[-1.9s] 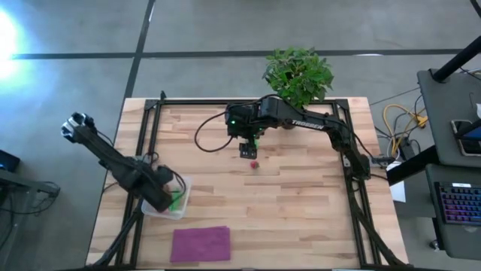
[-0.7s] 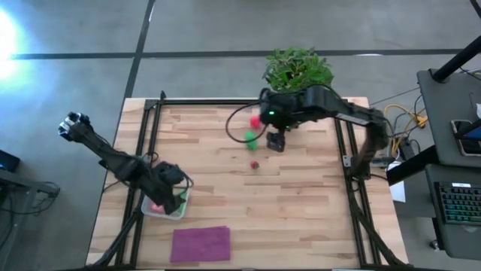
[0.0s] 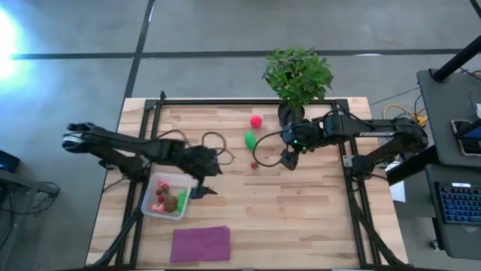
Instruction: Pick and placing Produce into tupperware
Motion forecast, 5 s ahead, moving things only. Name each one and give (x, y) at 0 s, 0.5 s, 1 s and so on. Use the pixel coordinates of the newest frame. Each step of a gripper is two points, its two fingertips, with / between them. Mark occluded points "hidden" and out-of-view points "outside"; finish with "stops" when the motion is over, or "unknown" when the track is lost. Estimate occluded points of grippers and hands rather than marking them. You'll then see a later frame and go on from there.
small red strawberry: (255, 165) (255, 165) (255, 165) hidden hidden hidden hidden hidden (213, 155) (198, 156) (198, 157)
robot's left gripper: (222, 174)/(217, 193) (210, 169)/(207, 185) (192, 150)/(189, 164) (196, 152)/(194, 166) (197, 153)/(195, 167) (200, 153)/(199, 167) (191, 145)/(186, 160) (170, 145)/(165, 158) (174, 158)/(170, 166) (178, 153)/(169, 164) (178, 154)/(169, 165)
robot's right gripper: (281, 154)/(288, 142) (270, 166)/(277, 155) (254, 172)/(261, 162) (254, 170)/(261, 161) (250, 170)/(257, 160) (250, 168)/(255, 161) (251, 168)/(254, 163) (226, 170)/(229, 164) (210, 160)/(213, 155) (197, 159)/(199, 156) (194, 161)/(196, 159)

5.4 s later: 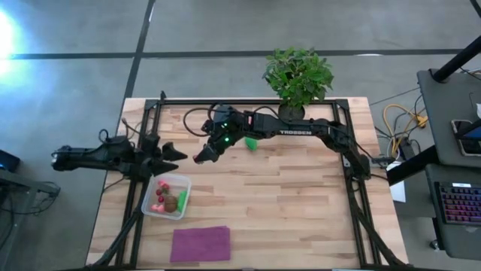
small red strawberry: (197, 159) (197, 159) (197, 159) (198, 159) (198, 158) (197, 153) stops
robot's left gripper: (189, 159)/(182, 168) (193, 158)/(185, 168) (194, 158)/(186, 167) (199, 152)/(196, 167) (199, 145)/(200, 164) (196, 139)/(198, 158) (198, 142)/(200, 158) (200, 143)/(202, 158) (200, 143)/(202, 156) stops
robot's right gripper: (194, 161)/(197, 158) (194, 161)/(197, 158) (195, 162)/(197, 160) (195, 162)/(197, 160) (194, 159)/(197, 158) (192, 153)/(196, 151) stops

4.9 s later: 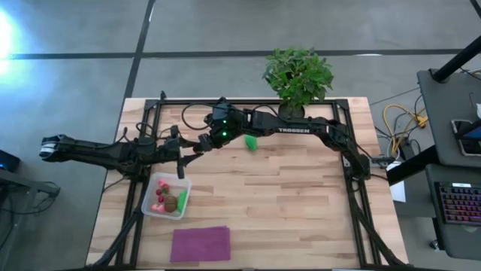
small red strawberry: (198, 150) (194, 151) (190, 153) (179, 162) (174, 171) hidden hidden hidden hidden hidden hidden
robot's left gripper: (201, 145)/(203, 153) (201, 145)/(202, 153) (197, 144)/(199, 152) (181, 160)/(181, 166) (172, 177)/(175, 178) (168, 187)/(173, 188) (169, 189)/(179, 193) (181, 183)/(191, 191) (189, 179)/(191, 189) (181, 174)/(180, 183) (181, 173)/(180, 181)
robot's right gripper: (193, 150)/(197, 149) (194, 150)/(198, 149) (194, 152)/(199, 151) (199, 148)/(205, 146) (202, 151)/(207, 147) (222, 161)/(225, 155) (225, 157)/(227, 149) (228, 154)/(230, 146) (231, 155)/(233, 147) stops

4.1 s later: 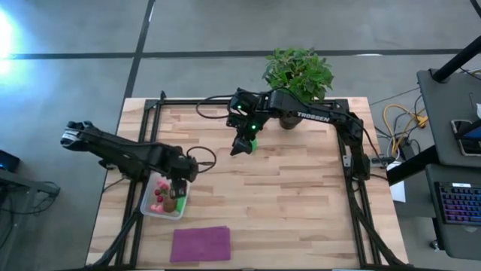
small red strawberry: hidden hidden hidden (184, 186) hidden hidden hidden hidden hidden (215, 151) (215, 151)
clear plastic container: (165, 196) (167, 195) (168, 195) (169, 195) (187, 186) (205, 178) (219, 167) (224, 159) stops
brown kiwi: (169, 203) (171, 203) (172, 203) (174, 203) (193, 192) (213, 180) (228, 168) (233, 160) stops
long green vegetable: (180, 202) (182, 201) (183, 201) (185, 200) (201, 186) (216, 172) (227, 159) (230, 151) stops
robot's left gripper: (186, 174)/(186, 184) (181, 174)/(180, 183) (181, 174)/(180, 181) (182, 176)/(182, 177) (189, 178)/(189, 179) (200, 167)/(200, 167) (208, 155)/(209, 155) (209, 152)/(210, 152) (207, 151)/(212, 151) (210, 147)/(216, 151) (206, 140)/(209, 144)
robot's right gripper: (231, 155)/(233, 147) (231, 157)/(232, 149) (231, 159)/(233, 150) (236, 152)/(237, 142) (246, 148)/(248, 137) (249, 153)/(252, 143) (253, 149)/(256, 139) (260, 150)/(264, 141) (258, 148)/(262, 139) (259, 142)/(266, 134) (254, 143)/(262, 137)

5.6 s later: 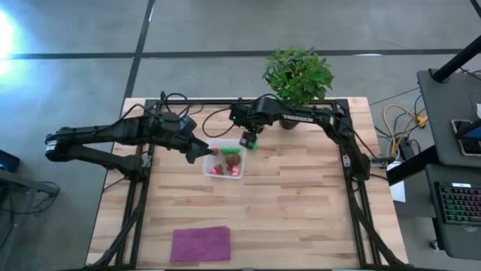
robot's left gripper: (208, 145)/(211, 150) (208, 145)/(211, 151) (208, 141)/(212, 145) (208, 141)/(212, 146) (200, 139)/(205, 144) (195, 131)/(201, 137) (190, 121)/(196, 128) stops
robot's right gripper: (248, 135)/(253, 126) (259, 124)/(261, 114) (257, 119)/(265, 114) (252, 133)/(254, 123) (248, 128)/(256, 121) (251, 127)/(262, 125) (251, 126)/(261, 129) (252, 125)/(262, 129) (249, 119)/(258, 124) (251, 122)/(260, 126) (250, 126)/(259, 130)

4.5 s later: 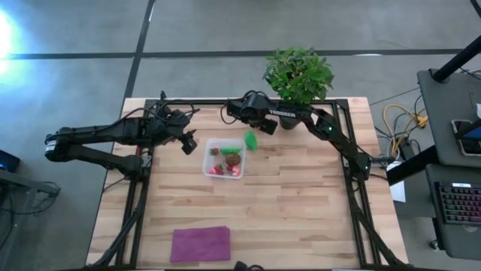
robot's left gripper: (189, 121)/(195, 129) (190, 123)/(195, 132) (190, 123)/(195, 133) (190, 123)/(195, 133) (191, 123)/(196, 132) (191, 123)/(196, 132) (190, 123)/(194, 133) (178, 122)/(183, 131) (179, 124)/(184, 133) stops
robot's right gripper: (251, 122)/(260, 126) (250, 126)/(259, 130) (251, 120)/(261, 128) (252, 116)/(262, 124) (253, 117)/(261, 125) (252, 117)/(259, 125) (237, 117)/(246, 122) (225, 145)/(235, 142) (227, 163)/(239, 158) (241, 157)/(256, 151) (240, 138)/(255, 135)

